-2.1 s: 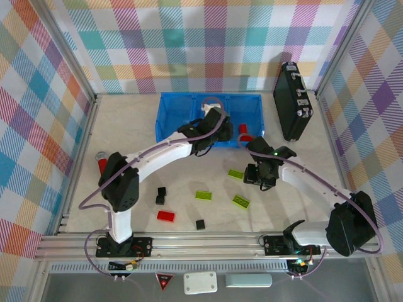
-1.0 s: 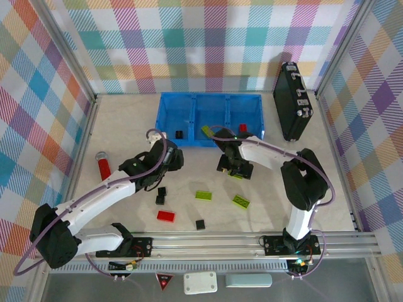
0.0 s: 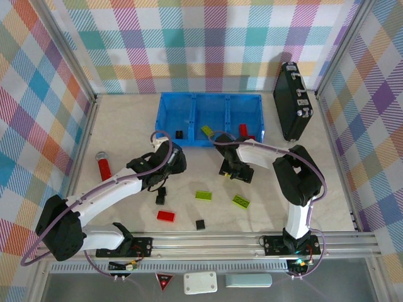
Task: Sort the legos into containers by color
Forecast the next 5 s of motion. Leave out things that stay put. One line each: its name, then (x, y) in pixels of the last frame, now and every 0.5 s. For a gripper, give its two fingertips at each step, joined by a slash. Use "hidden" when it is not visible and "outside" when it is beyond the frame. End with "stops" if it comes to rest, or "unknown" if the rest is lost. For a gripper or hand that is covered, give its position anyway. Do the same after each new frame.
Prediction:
lime green lego brick: (236, 174) (236, 174) (236, 174) hidden hidden hidden hidden hidden hidden hidden (211, 120)
robot's left gripper: (162, 162)/(179, 159) (163, 163)/(180, 160) (163, 163)/(180, 160) (151, 168)/(168, 163) (145, 172)/(162, 165) (144, 173)/(161, 166) (143, 175)/(160, 168) (143, 175)/(160, 168) (143, 175)/(160, 168) (140, 179)/(158, 174) (142, 184)/(159, 180)
robot's right gripper: (228, 175)/(245, 180) (229, 174)/(243, 179) (229, 174)/(242, 178) (216, 158)/(229, 160) (204, 141)/(218, 143) (200, 125)/(213, 128) (204, 122)/(217, 125) (205, 121)/(219, 125) (205, 119)/(219, 122) (197, 113)/(212, 114) (205, 134)/(220, 134)

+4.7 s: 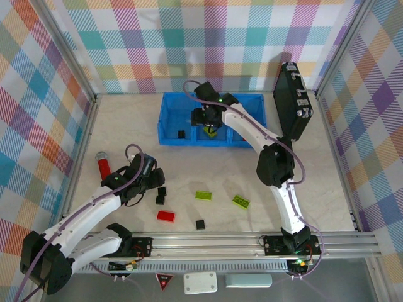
robot's left gripper: (140, 180)/(158, 175) (144, 186)/(160, 183) (152, 187)/(167, 185) (156, 188)/(170, 187) (160, 189)/(169, 188) (160, 189)/(167, 188) (164, 180)/(171, 179) (172, 159)/(179, 158) (170, 137)/(177, 137) (167, 125)/(174, 126) (169, 128)/(176, 129)
robot's right gripper: (197, 121)/(212, 122) (211, 141)/(226, 141) (222, 157)/(237, 158) (223, 157)/(239, 159) (224, 158)/(239, 159) (224, 158)/(239, 159) (226, 157)/(241, 159) (235, 162)/(250, 164) (242, 166)/(258, 168) (247, 169)/(262, 171) (247, 169)/(263, 171)

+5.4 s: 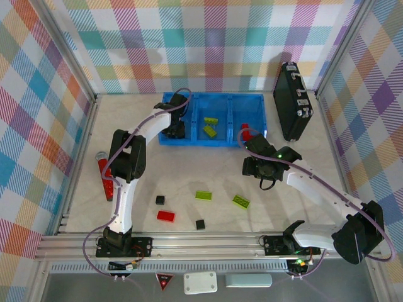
lime green lego brick: (241, 201) (241, 201) (241, 201) (241, 201) (241, 201) (241, 201) (241, 201) (239, 197) (232, 182) (220, 161) (212, 148)
robot's left gripper: (168, 131)/(176, 132) (169, 131)/(177, 133) (166, 128)/(175, 128) (158, 134)/(168, 134) (146, 139)/(156, 141) (150, 147)/(159, 149) (152, 147)/(161, 149) stops
robot's right gripper: (248, 169)/(264, 171) (248, 169)/(264, 171) (243, 172)/(259, 174) (233, 185)/(249, 190) (233, 192)/(251, 201) (232, 198)/(250, 208) (233, 198)/(248, 207) (234, 197)/(248, 204) (226, 182)/(241, 186) (211, 159)/(226, 162) (209, 138)/(220, 147)

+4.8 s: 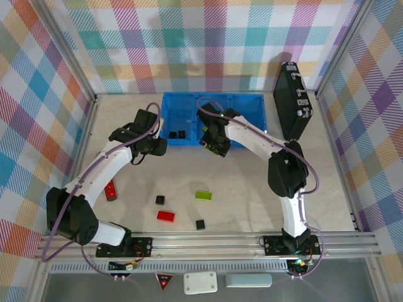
lime green lego brick: (212, 148) hidden hidden hidden hidden hidden hidden hidden hidden (222, 128) (222, 128)
robot's left gripper: (152, 144)/(162, 147) (154, 145)/(163, 147) (154, 146)/(164, 148) (155, 145)/(165, 147) (156, 146)/(166, 147) (158, 147)/(168, 148) (158, 147)/(168, 148) (158, 147)/(167, 149) (154, 148)/(164, 149) (140, 144)/(150, 144) (134, 144)/(144, 143)
robot's right gripper: (207, 146)/(219, 153) (213, 130)/(222, 140) (213, 124)/(220, 135) (210, 123)/(218, 134) (212, 121)/(218, 133) (212, 118)/(218, 132) (212, 117)/(219, 132) (206, 112)/(217, 125) (204, 126)/(221, 132) (193, 164)/(210, 158) (179, 197)/(189, 185)

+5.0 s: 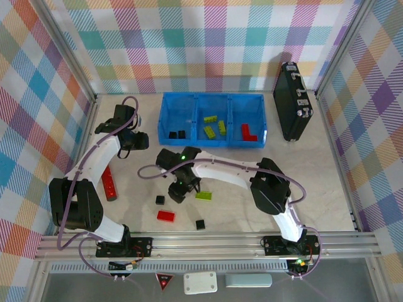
red lego brick: (166, 216) (166, 216) (166, 216) (166, 216) (166, 216) hidden hidden hidden (235, 158) (240, 135) (240, 128)
robot's right gripper: (179, 198)/(189, 186) (173, 218)/(180, 205) (167, 220)/(174, 206) (168, 222)/(174, 210) (169, 221)/(172, 214) (172, 216)/(175, 210) (196, 198)/(200, 193) (219, 180)/(224, 176) (232, 162)/(238, 160) (239, 137)/(245, 135) (239, 130)/(245, 129)

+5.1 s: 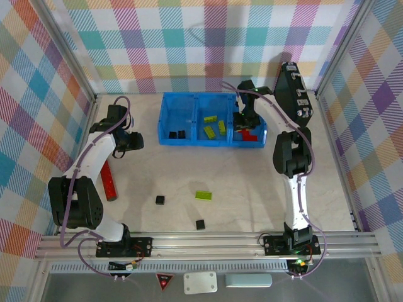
robot's left gripper: (128, 146)/(138, 144) (128, 146)/(138, 144) (129, 146)/(139, 144) (130, 146)/(140, 144) (135, 149)/(145, 147) (144, 156)/(154, 155) (153, 181)/(165, 180) (152, 196)/(164, 195) (155, 200)/(166, 199) (157, 200)/(164, 200) (158, 196)/(165, 196)
robot's right gripper: (239, 130)/(245, 129) (236, 134)/(243, 134) (236, 132)/(244, 133) (237, 125)/(245, 126) (232, 140)/(241, 140) (225, 151)/(234, 150) (224, 153)/(233, 152) (224, 155)/(233, 153) stops

